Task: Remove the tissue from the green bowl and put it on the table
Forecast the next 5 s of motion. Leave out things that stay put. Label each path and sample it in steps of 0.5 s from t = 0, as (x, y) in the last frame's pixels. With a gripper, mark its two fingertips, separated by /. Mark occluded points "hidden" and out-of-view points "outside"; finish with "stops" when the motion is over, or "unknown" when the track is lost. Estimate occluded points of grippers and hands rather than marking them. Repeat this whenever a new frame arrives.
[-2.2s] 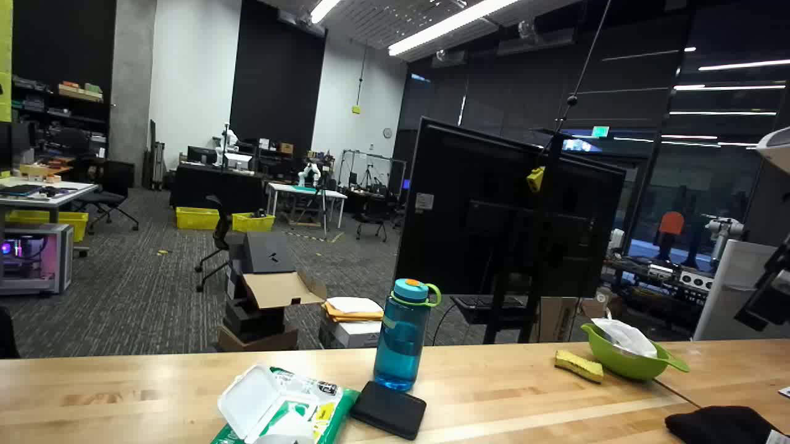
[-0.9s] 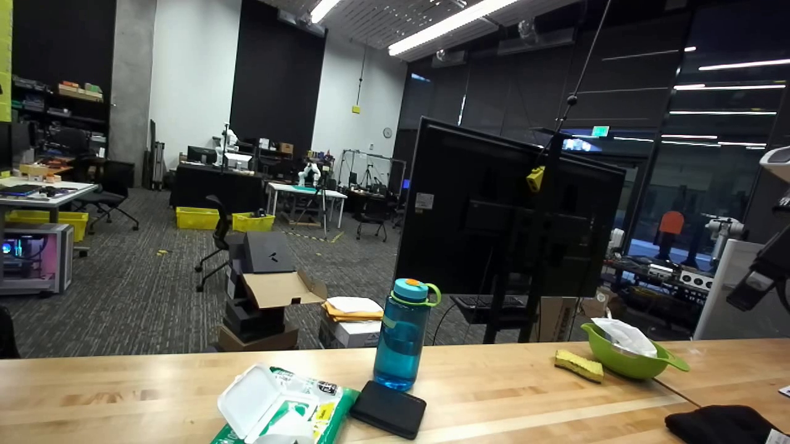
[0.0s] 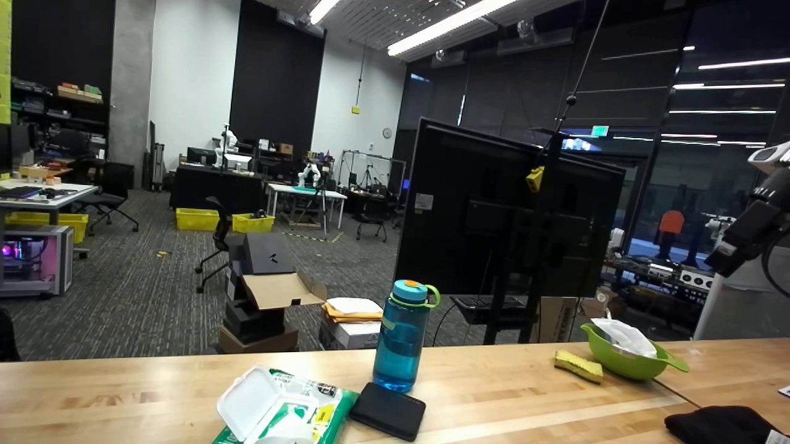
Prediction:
black robot gripper: (710, 263)/(725, 274) (710, 263)/(725, 274) (712, 262)/(727, 273) (719, 252)/(735, 263) (714, 241)/(730, 252) (695, 255)/(709, 265) (675, 269)/(688, 279) (660, 275)/(676, 287) (646, 278)/(665, 294) (635, 284)/(657, 302) (636, 298)/(660, 316)

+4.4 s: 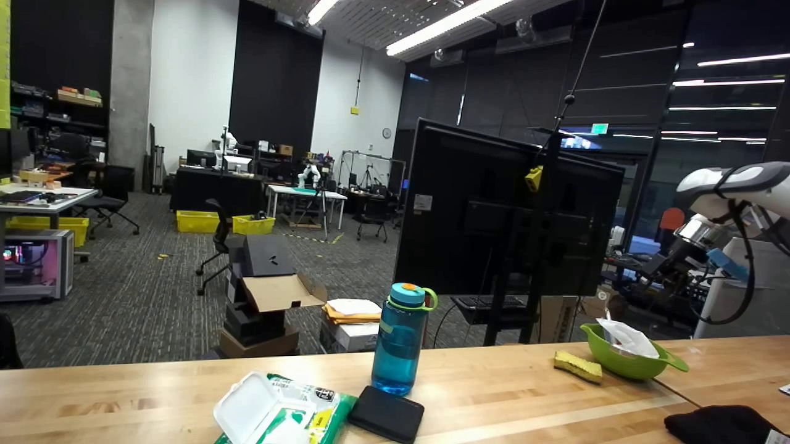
white tissue: (627, 339) (628, 338) (629, 337) (630, 337) (630, 337) (630, 337) (628, 339) (628, 336) (630, 325) (634, 309) (649, 290)
black robot gripper: (634, 281)/(657, 300) (635, 296)/(659, 313) (637, 310)/(662, 326) (638, 322)/(665, 337) (638, 331)/(663, 344) (635, 339)/(656, 346) (638, 342)/(649, 345) (640, 336)/(645, 338) (638, 317)/(643, 320) (639, 293)/(644, 295) (652, 271)/(657, 273)

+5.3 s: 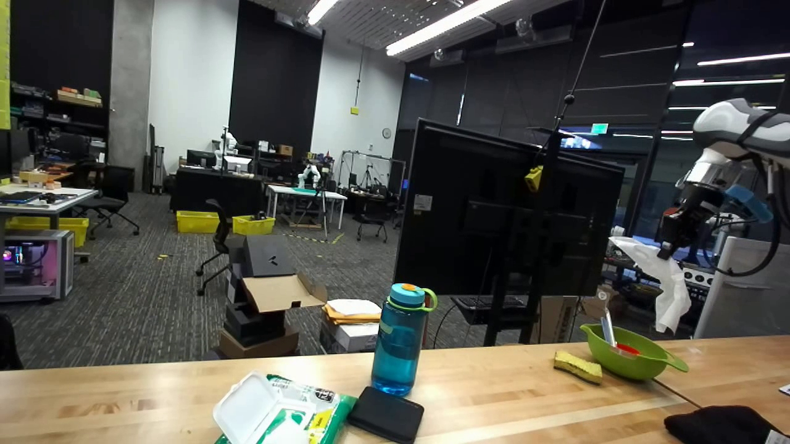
white tissue: (659, 276) (665, 269) (673, 270) (685, 263) (702, 245) (719, 227) (731, 213) (738, 207) (742, 204) (749, 203) (760, 207)
black robot gripper: (660, 257)/(667, 259) (662, 248)/(668, 250) (664, 244)/(670, 246) (669, 234)/(675, 235) (683, 214)/(689, 216) (698, 194)/(704, 196) (711, 180)/(717, 182) (719, 174)/(725, 175) (724, 172)/(730, 173) (731, 170)/(738, 172) (750, 177)/(756, 176)

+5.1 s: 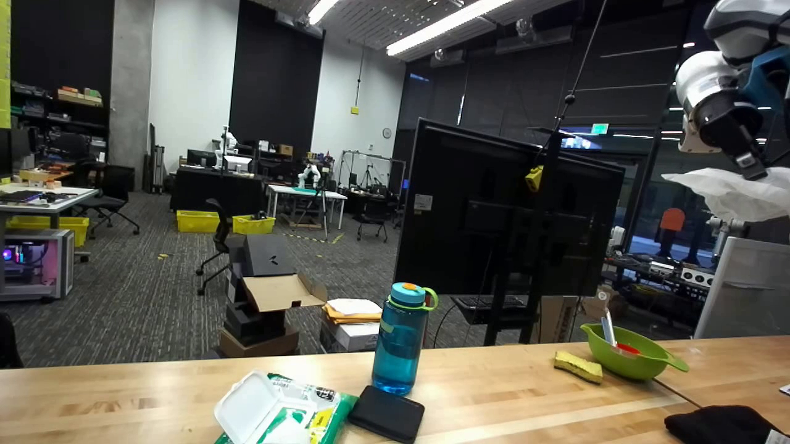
white tissue: (762, 207) (764, 215) (763, 224) (760, 234) (752, 247) (712, 284) (701, 327) (698, 373) (694, 418) (721, 443) (697, 443)
black robot gripper: (753, 178)/(759, 176) (753, 187)/(759, 185) (754, 194)/(760, 191) (754, 202)/(760, 200) (747, 214)/(754, 212) (707, 251)/(713, 249) (703, 300)/(709, 300) (708, 354)/(714, 355) (713, 407)/(719, 410) outside outside

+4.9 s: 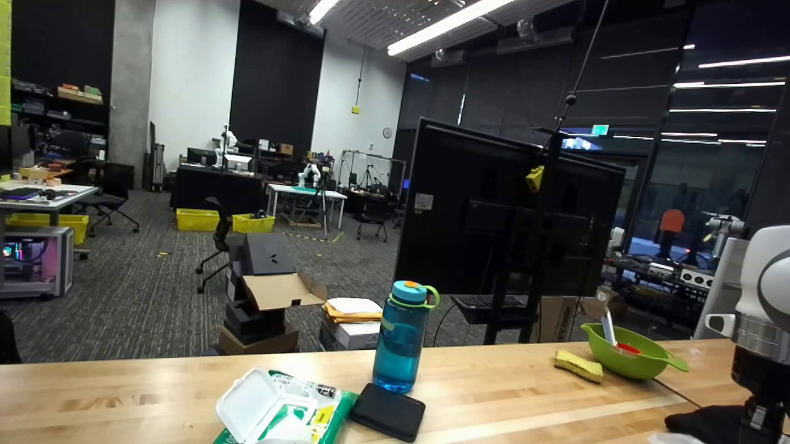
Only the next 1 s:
black robot gripper: outside (748, 440)/(762, 443) (739, 395)/(763, 394)

